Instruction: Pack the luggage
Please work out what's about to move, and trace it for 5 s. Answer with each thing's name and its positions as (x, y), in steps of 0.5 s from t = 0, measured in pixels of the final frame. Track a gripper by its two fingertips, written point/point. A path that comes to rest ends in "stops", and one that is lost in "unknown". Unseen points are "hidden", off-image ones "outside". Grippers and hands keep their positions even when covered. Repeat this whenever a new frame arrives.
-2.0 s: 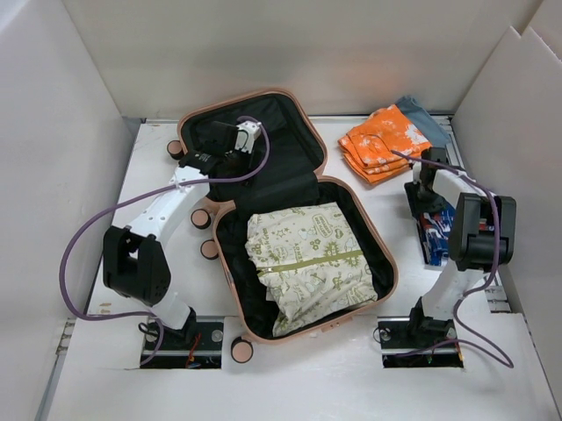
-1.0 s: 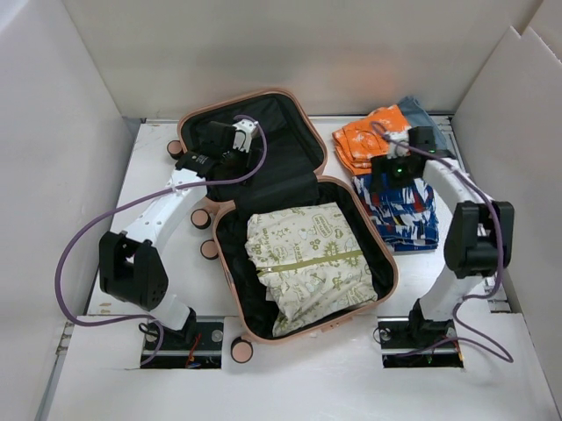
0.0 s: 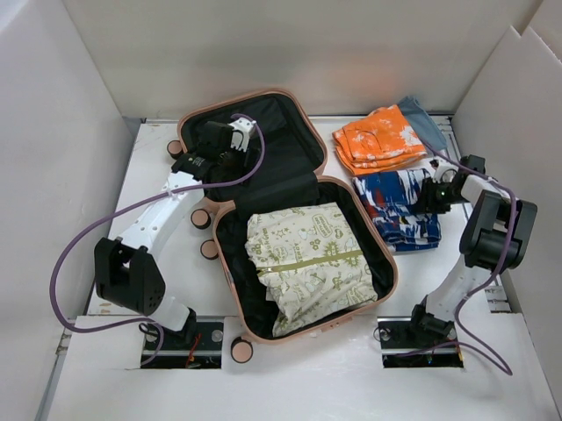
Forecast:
blue patterned folded garment: (398, 210) (409, 195) (419, 181) (399, 154) (325, 208) (317, 246) (321, 251) stops
robot's left gripper: (229, 169)/(250, 176) (228, 168)/(249, 175) (228, 168)/(249, 175) (228, 168)/(249, 175) (226, 167)/(247, 174) (231, 167)/(253, 176) (222, 165)/(244, 173) (221, 160)/(243, 168) (214, 151)/(239, 160) (221, 143)/(245, 153) (223, 148)/(246, 157)
robot's right gripper: (413, 212)/(420, 213) (414, 209)/(418, 210) (427, 188)/(432, 188) (423, 144)/(429, 143) (329, 204)/(332, 201) (337, 247)/(347, 246) (347, 207)/(370, 194) (334, 227)/(338, 224) (396, 127)/(426, 123) (400, 148)/(422, 159) (400, 146)/(418, 161)

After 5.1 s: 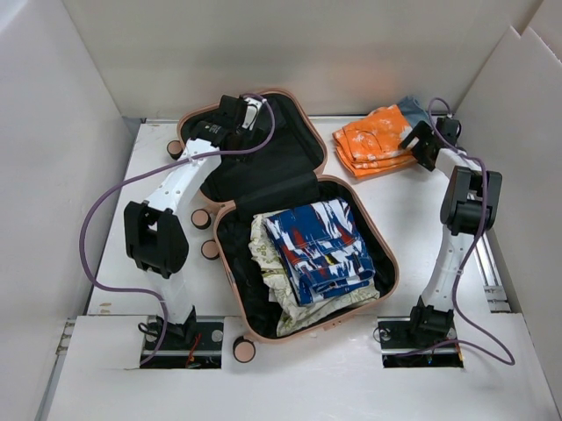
orange and white folded garment: (378, 140) (377, 143) (371, 162) (372, 165) (377, 147) (324, 132) (265, 246) (278, 264) (282, 265) stops
grey-blue folded cloth: (409, 132) (407, 132) (396, 145) (394, 150) stops
robot's left gripper: (223, 148)/(246, 157) (223, 147)/(246, 157) (223, 148)/(247, 158) (223, 148)/(247, 158) (222, 150)/(246, 160) (209, 154)/(236, 162) (161, 150)/(196, 152) (171, 164)/(205, 168) (181, 165)/(212, 171) (223, 203)/(236, 215) (241, 246)/(248, 260)
robot's right gripper: (400, 146)/(418, 161) (405, 154)/(408, 157) (402, 161)/(405, 164) (401, 158)/(405, 159) (397, 125)/(402, 126) (344, 114)/(349, 114) (286, 219)/(290, 221) (314, 274)/(320, 276) (327, 276)/(358, 285) (317, 217)/(320, 217) (324, 216)/(324, 216)

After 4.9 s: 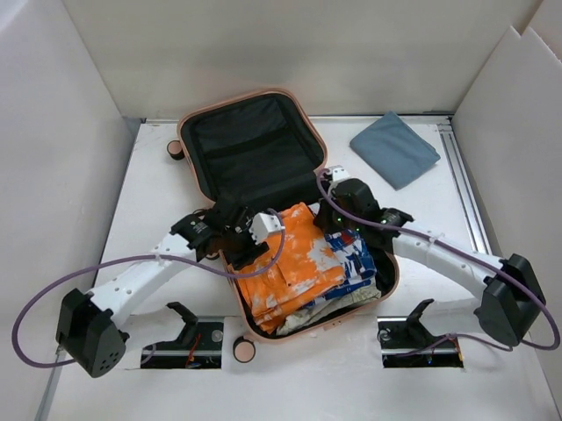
grey-blue folded cloth: (394, 150) (394, 150) (394, 150) (394, 150) (394, 150) (393, 150) (388, 148) (387, 140) (383, 133) (364, 123) (313, 224)
robot's left gripper: (245, 246)/(252, 260) (242, 214)/(256, 235) (236, 178)/(257, 200) (242, 220)/(256, 242) (232, 190)/(252, 213) (214, 173)/(240, 184) (219, 161)/(245, 171) (219, 158)/(245, 169) (214, 159)/(241, 171) (215, 164)/(243, 176) (199, 169)/(230, 178)
robot's right gripper: (314, 221)/(314, 221) (356, 147)/(386, 142) (398, 141)/(427, 140) (411, 158)/(435, 166) (413, 164)/(434, 176) (414, 150)/(433, 164) (414, 156)/(415, 157) (408, 141)/(410, 143) (407, 122)/(409, 124) (375, 89)/(376, 91) (334, 209)/(335, 211)

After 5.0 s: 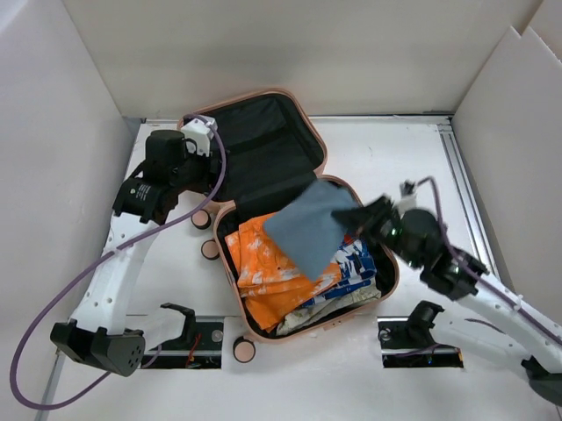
blue patterned folded garment: (321, 251) (321, 251) (321, 251) (321, 251) (321, 251) (321, 251) (321, 251) (321, 251) (326, 245) (332, 237) (337, 227)
orange and white folded garment: (281, 261) (281, 261) (281, 261) (281, 261) (281, 261) (281, 261) (281, 261) (281, 261) (287, 257) (293, 253) (302, 237)
grey-blue folded cloth: (311, 227) (323, 248) (326, 248) (326, 249) (327, 248) (327, 248) (327, 248) (327, 248) (332, 239) (339, 228) (343, 219)
pink hard-shell suitcase: (281, 211) (281, 211) (281, 211) (281, 211) (281, 211) (281, 211) (281, 211) (281, 211) (285, 198) (290, 183) (318, 196)
robot's left gripper: (199, 169)/(230, 178) (206, 184)/(235, 195) (264, 206)/(282, 230) (279, 225)/(294, 248) (250, 164)/(278, 189) (170, 121)/(200, 123) (172, 121)/(194, 121) (185, 130)/(187, 130) (181, 115)/(185, 115) (192, 87)/(200, 93) (261, 164)/(269, 180)
robot's right gripper: (334, 210)/(335, 212) (348, 265)/(362, 284) (345, 226)/(362, 231) (362, 258)/(362, 258) (367, 199)/(387, 199) (363, 205)/(385, 198) (363, 214)/(379, 208) (365, 219)/(378, 214) (370, 219)/(370, 219) (366, 198)/(366, 198) (405, 124)/(431, 125)

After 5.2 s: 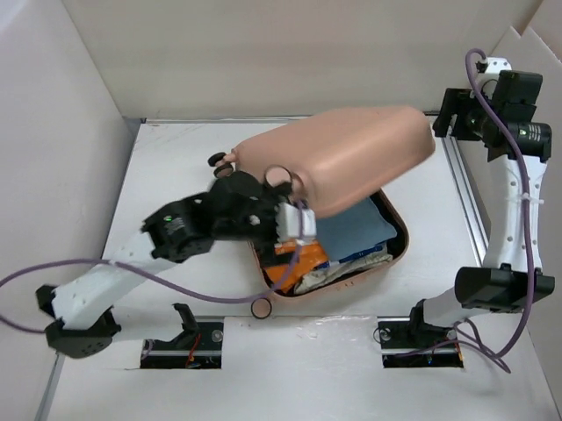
pink hard-shell suitcase: (327, 200) (322, 212) (322, 212) (322, 212) (322, 212) (321, 211) (315, 205) (276, 163) (246, 152) stops
robot's left gripper: (293, 209)/(297, 253) (290, 248)/(283, 295) (242, 149)/(261, 166) (205, 184)/(217, 214) (222, 186)/(228, 200) (220, 186)/(230, 196) (214, 189)/(225, 198) (227, 238)/(231, 251) (233, 219)/(234, 254) (252, 192)/(243, 226) (262, 201)/(253, 219)
robot's right gripper: (434, 124)/(464, 126) (453, 164)/(488, 166) (429, 219)/(461, 224) (426, 229)/(458, 234) (423, 237)/(456, 241) (428, 245)/(463, 253) (383, 255)/(412, 261) (344, 154)/(370, 154) (371, 159)/(399, 153) (362, 195)/(386, 186) (368, 208)/(392, 199)

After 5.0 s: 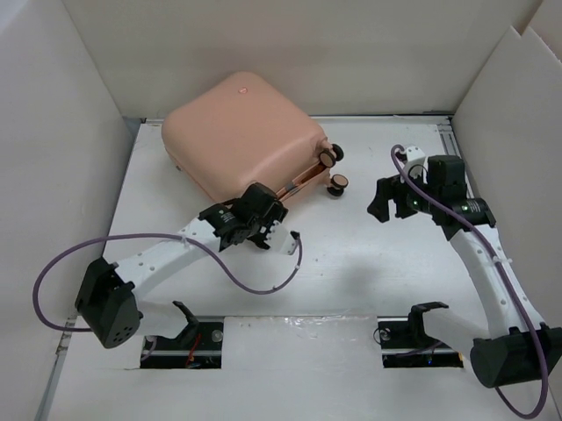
robot's left gripper: (262, 201)/(253, 219) (273, 207)/(275, 217) (296, 176)/(309, 197) (133, 81)/(169, 81) (146, 119)/(169, 112) (166, 112)/(182, 118) (168, 125)/(180, 138) (185, 135)/(201, 163) (284, 191)/(271, 225) (292, 200)/(277, 230) (292, 200)/(279, 227)
robot's right gripper: (368, 208)/(392, 199) (371, 218)/(395, 211) (366, 212)/(392, 203) (329, 164)/(349, 146) (322, 159)/(333, 147) (320, 152)/(329, 142) (312, 144)/(321, 133) (307, 136)/(324, 122) (333, 144)/(359, 125) (342, 195)/(367, 175) (336, 217)/(360, 199)

